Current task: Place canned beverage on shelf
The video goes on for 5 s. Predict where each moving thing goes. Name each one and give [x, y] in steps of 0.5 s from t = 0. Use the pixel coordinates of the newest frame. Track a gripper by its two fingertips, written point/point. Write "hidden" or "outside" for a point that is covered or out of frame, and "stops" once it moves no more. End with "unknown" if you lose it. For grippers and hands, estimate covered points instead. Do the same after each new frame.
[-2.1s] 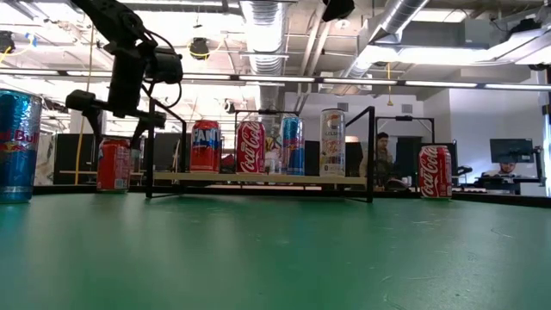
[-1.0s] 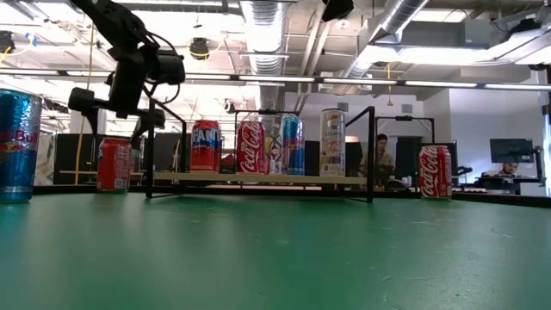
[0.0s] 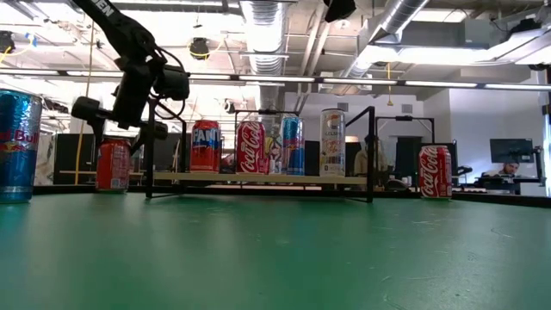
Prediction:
red strawberry Fanta can: [113, 165] [135, 129] [158, 84] [220, 29] [226, 55] [224, 87] [221, 116] [221, 134] [216, 138] stops
robot's left gripper: [100, 146]/[126, 153] [104, 121]/[131, 125] [145, 72]/[167, 67] [210, 27]/[215, 4] [236, 38]/[220, 17] [243, 60]/[212, 41] [254, 93]/[214, 85] [255, 103]/[199, 94] [248, 102]/[178, 89] [207, 86]/[149, 61] [160, 93]/[128, 62]
robot's right gripper: [345, 2]/[326, 27] [343, 2]/[324, 26] outside/[317, 22] outside/[320, 25] outside/[328, 16] outside/[360, 20] outside/[366, 22] outside/[328, 11] outside/[328, 1] outside [318, 2]/[299, 51]

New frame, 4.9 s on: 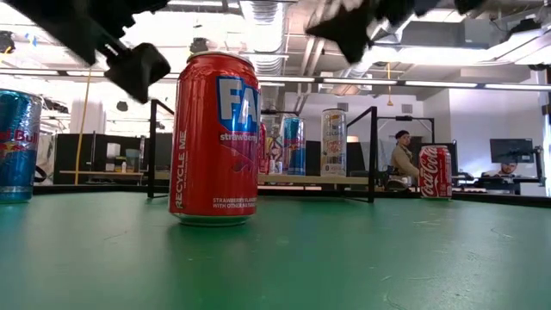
red strawberry Fanta can: [215, 139] [215, 139] [215, 139] [224, 140] [237, 143] [247, 144] [252, 145] [255, 146] [266, 147] [277, 148] [282, 149]
robot's left gripper: [145, 102]/[99, 65] [119, 118]/[117, 116] [146, 115]/[146, 115] [162, 106]/[162, 106] [204, 121]/[204, 121] [178, 123]/[178, 123] [198, 105]/[198, 105] [221, 112]/[221, 112] [240, 123]/[240, 123] [225, 99]/[225, 99] [170, 48]/[170, 48]
robot's right gripper: outside/[302, 33] [306, 71]/[301, 83] [300, 109]/[300, 109] [291, 105]/[291, 105] [290, 106]/[289, 107] [313, 125]/[312, 126] [313, 122]/[312, 123] [326, 128]/[325, 129] [359, 100]/[359, 101] [306, 21]/[303, 33] outside/[278, 25]

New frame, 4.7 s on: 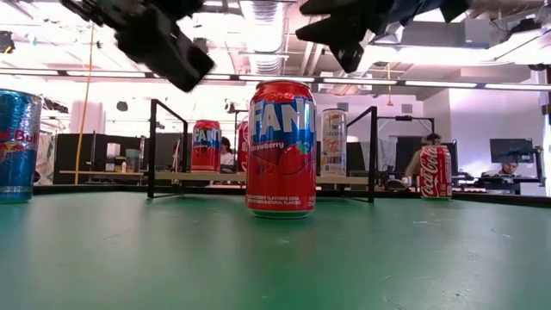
red strawberry Fanta can: [282, 149] [282, 149] [282, 149] [282, 149] [282, 149] [282, 149] [282, 149] [282, 149] [282, 149] [277, 146] [255, 133]
robot's left gripper: [191, 77]/[191, 77] [161, 35]/[161, 35] [137, 46]/[137, 46] [136, 47]/[136, 47] [145, 53]/[145, 53] [146, 54]/[146, 54] [141, 53]/[141, 53] [135, 55]/[135, 55] [133, 57]/[133, 57] [133, 57]/[133, 57] [118, 11]/[118, 11]
robot's right gripper: [298, 14]/[294, 38] outside/[263, 22] [245, 42]/[256, 73] [244, 49]/[256, 77] [269, 34]/[275, 60] [282, 27]/[284, 62] [279, 62]/[277, 90] [269, 83]/[276, 102] [270, 118]/[277, 128] [270, 118]/[276, 128] [226, 44]/[239, 62]

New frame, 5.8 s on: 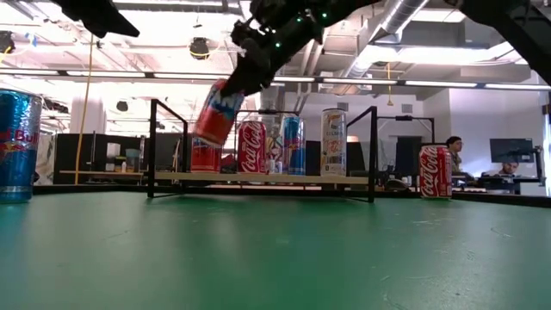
red strawberry Fanta can: [219, 113] [221, 130] [222, 138] [223, 140] [224, 140] [224, 140] [224, 140] [222, 140] [220, 140] [218, 140] [216, 140]
robot's right gripper: [217, 93]/[224, 99] [223, 118]/[228, 122] [226, 123]/[232, 125] [228, 124]/[235, 126] [225, 112]/[234, 115] [272, 84]/[274, 98] [246, 111]/[247, 112] [235, 131]/[235, 131] [238, 128]/[238, 128] [232, 117]/[233, 117] [235, 128]/[235, 128]

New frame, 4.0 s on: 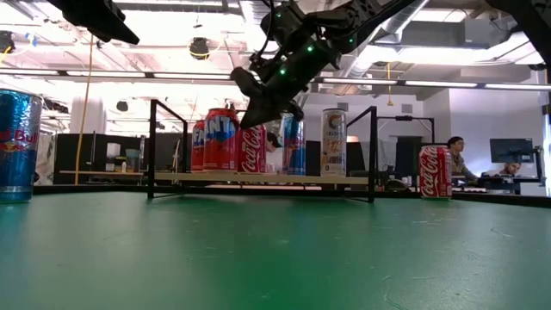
red strawberry Fanta can: [220, 140] [218, 140] [216, 140] [215, 140] [210, 140] [193, 140] [189, 139] [189, 139] [189, 139] [191, 140] [195, 141]
robot's left gripper: [140, 42]/[140, 42] [140, 42]/[140, 42] [140, 42]/[140, 42] [139, 41]/[139, 41] [139, 41]/[139, 41] [139, 41]/[139, 41] [148, 61]/[148, 61] [181, 103]/[181, 103] [189, 117]/[189, 117] [187, 120]/[187, 120] [193, 118]/[193, 118]
robot's right gripper: [238, 128]/[238, 128] [232, 117]/[233, 117] [235, 128]/[235, 128] [238, 129]/[238, 129] [234, 125]/[234, 125] [210, 119]/[210, 119] [233, 83]/[233, 83] [270, 37]/[271, 37] [279, 49]/[279, 50] [281, 54]/[281, 54] [282, 55]/[282, 56]

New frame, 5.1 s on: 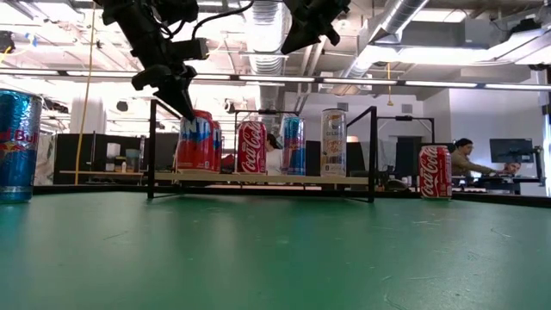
robot's left gripper: [193, 118]/[193, 118] [204, 93]/[204, 93] [172, 26]/[172, 26] [156, 31]/[156, 31] [157, 34]/[157, 34] [175, 29]/[175, 29] stops
robot's right gripper: [282, 55]/[282, 56] [278, 52]/[279, 52] outside [373, 23]/[374, 24] [418, 87]/[419, 87] [418, 122]/[431, 121] [414, 131]/[444, 129] [418, 142]/[449, 140] [415, 155]/[446, 152] [415, 163]/[446, 159] [418, 164]/[444, 160]

